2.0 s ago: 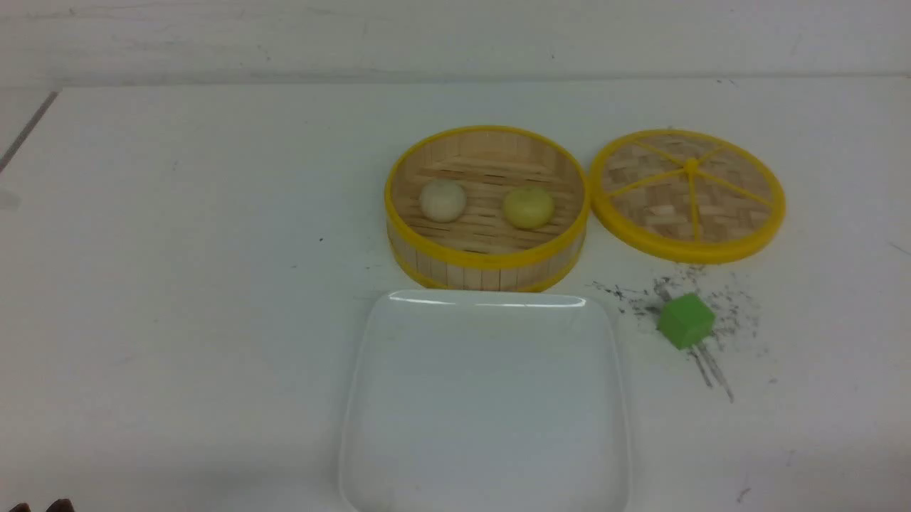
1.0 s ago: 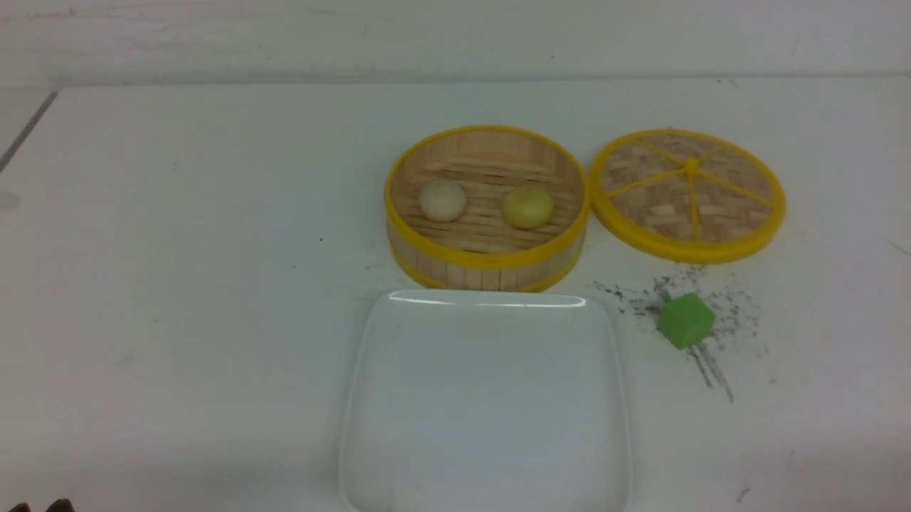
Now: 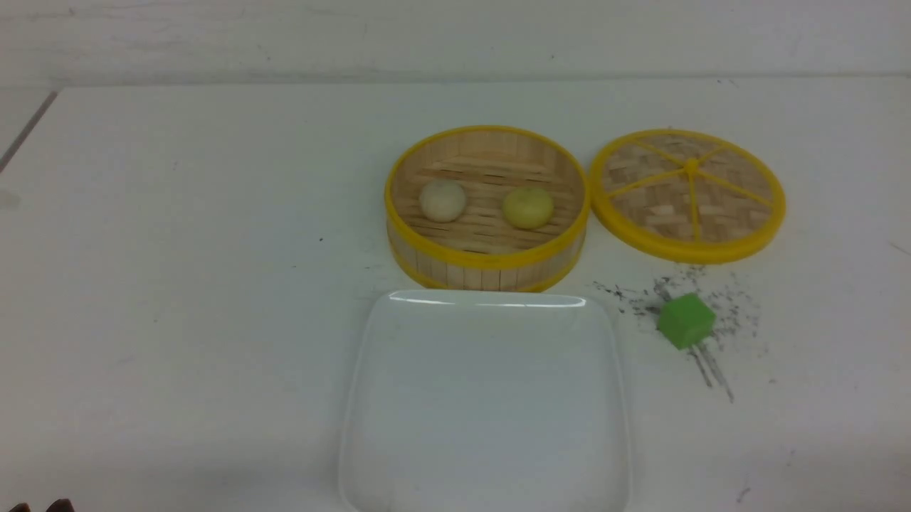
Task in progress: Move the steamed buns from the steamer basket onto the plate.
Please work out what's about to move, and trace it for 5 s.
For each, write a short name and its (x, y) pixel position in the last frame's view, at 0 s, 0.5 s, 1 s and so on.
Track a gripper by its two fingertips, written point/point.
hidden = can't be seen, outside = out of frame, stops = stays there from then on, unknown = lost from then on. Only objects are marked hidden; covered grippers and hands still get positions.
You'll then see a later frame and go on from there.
robot's left gripper: outside outside outside outside outside outside outside (16, 429)/(13, 409) (101, 446)/(114, 435) (135, 456)/(157, 453) (111, 409)/(163, 426)

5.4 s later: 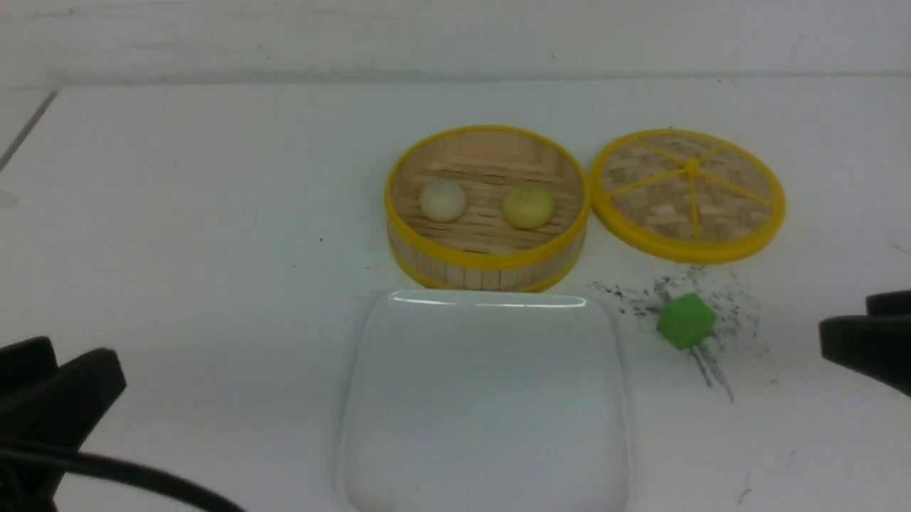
yellow steamed bun: (528, 208) (528, 208) (528, 208) (528, 208) (528, 208) hidden hidden hidden (548, 145) (585, 87) (602, 53)
robot's left gripper: (51, 352)/(113, 365) (83, 337)/(140, 346) (86, 316)/(143, 325) (81, 308)/(138, 319) (78, 304)/(136, 315) (75, 301)/(133, 311) (74, 299)/(133, 311) (67, 291)/(126, 302) stops
robot's right gripper: (839, 341)/(880, 320) (732, 141)/(758, 135) (608, 167)/(635, 150) (550, 186)/(578, 169) (545, 185)/(570, 167) (525, 197)/(547, 173) (528, 215)/(548, 192) (538, 192)/(539, 191) (548, 137)/(549, 136) (593, 81)/(594, 80) (624, 48)/(625, 48)

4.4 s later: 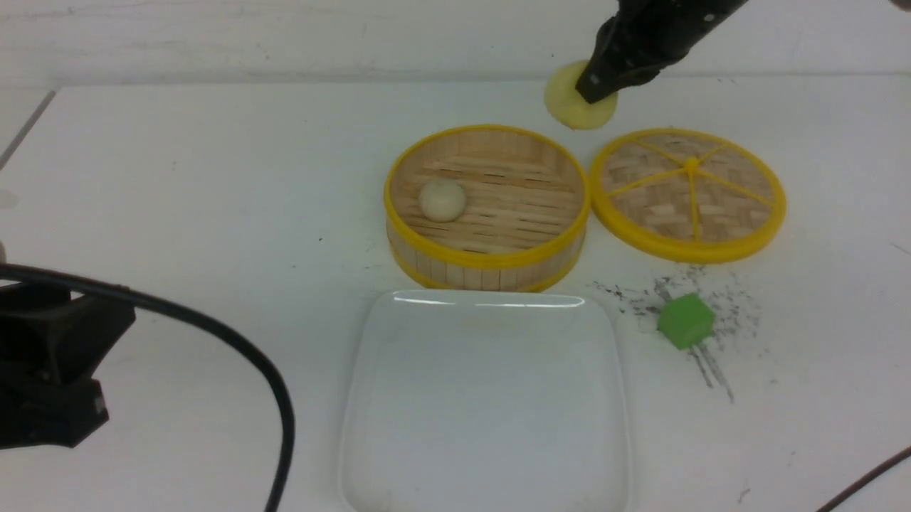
yellow steamed bun: (581, 95) (602, 55) (604, 43) (606, 30) (608, 17) (578, 35) (559, 87) (519, 158) (522, 187) (572, 288) (559, 367)
robot's left gripper: (67, 290)/(126, 301) (67, 290)/(125, 300) (64, 286)/(121, 296) (56, 277)/(115, 287) (56, 277)/(115, 287) (52, 273)/(111, 283) stops
robot's right gripper: (589, 90)/(590, 90) (612, 51)/(613, 50) (629, 48)/(630, 48) (619, 39)/(621, 39) (620, 8)/(621, 8) outside (569, 77)/(570, 76) (534, 146)/(536, 145) (527, 171)/(529, 170) (579, 259)/(580, 258) (560, 371)/(561, 369)

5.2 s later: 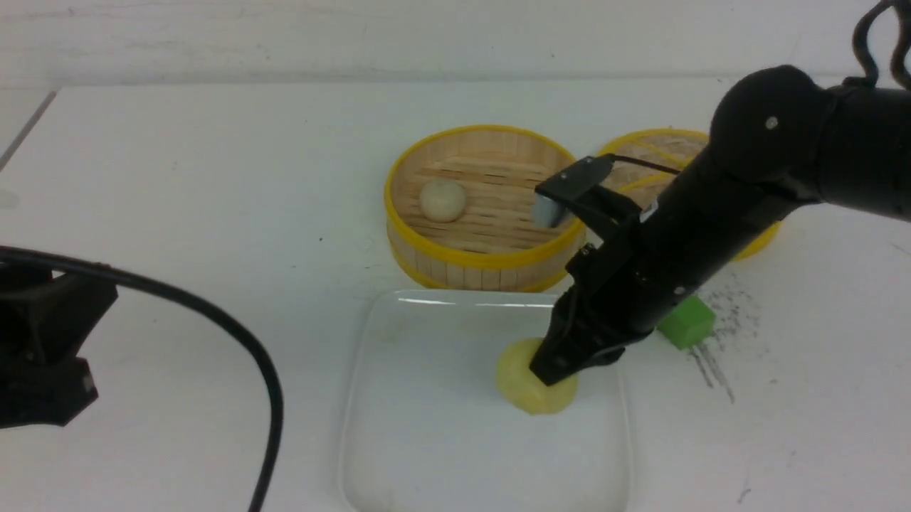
yellow steamed bun: (537, 377) (541, 398) (554, 435) (555, 450) stops
robot's left gripper: (48, 269)/(108, 278) (52, 274)/(112, 283) (58, 279)/(116, 289) (61, 282)/(119, 293) (79, 272)/(135, 280) (199, 218)/(240, 231) (269, 182)/(299, 191) (297, 158)/(318, 166) (335, 136)/(359, 153) (389, 166)/(406, 179) (451, 173)/(466, 191)
robot's right gripper: (541, 370)/(542, 369) (543, 393)/(544, 392) (545, 420)/(568, 386) (539, 306)/(572, 261) (717, 227)/(764, 184) (830, 336)/(883, 287) (841, 367)/(893, 318) (841, 366)/(890, 319) (842, 374)/(891, 327) (837, 375)/(886, 329) (836, 387)/(884, 341)

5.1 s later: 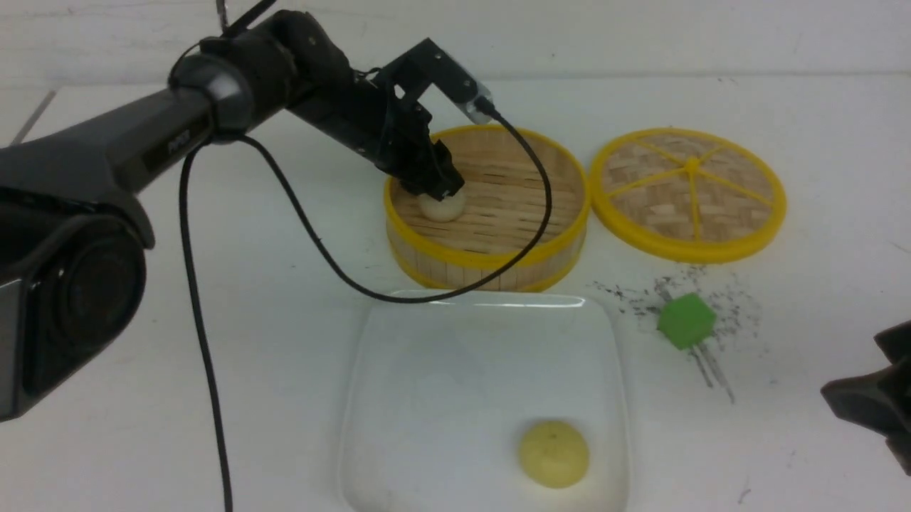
white steamed bun: (443, 201) (444, 200) (445, 200) (437, 192) (407, 163) (402, 221) (414, 335) (432, 389) (432, 404) stops
robot's left gripper: (445, 170)/(460, 188) (424, 167)/(440, 186) (430, 191)/(446, 208) (442, 195)/(443, 197) (417, 125)/(418, 126) (391, 162)/(393, 162) (391, 328)/(393, 329) (439, 387)/(440, 389) (427, 385)/(440, 397) (378, 338)/(423, 369) (305, 108)/(365, 148)
robot's right gripper: (833, 397)/(881, 352) (829, 398)/(877, 353) (829, 397)/(877, 352) (829, 397)/(877, 352) (825, 393)/(873, 348) (838, 383)/(888, 338) (863, 380)/outside (858, 383)/(909, 334) (858, 383)/(910, 334) (857, 380)/(909, 330) (856, 219)/outside

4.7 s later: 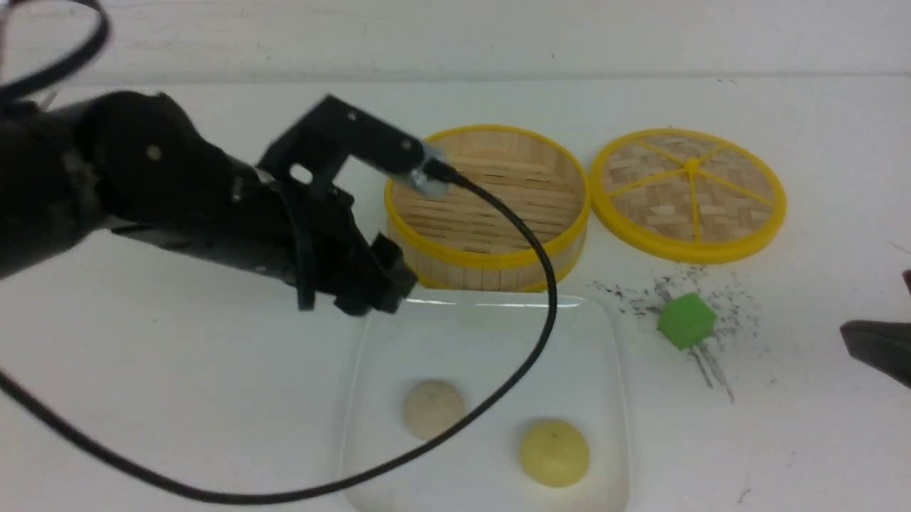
robot's left gripper: (366, 265)/(411, 297) (275, 84)/(340, 127) (261, 93)/(325, 134) (266, 87)/(325, 123) (270, 87)/(328, 121) (269, 86)/(328, 120) (268, 74)/(327, 108) (272, 59)/(332, 90) (275, 52)/(331, 79) (277, 56)/(332, 82) (262, 68)/(314, 97)
robot's right gripper: (851, 342)/(907, 294) (896, 173)/outside outside outside outside outside outside outside outside outside outside

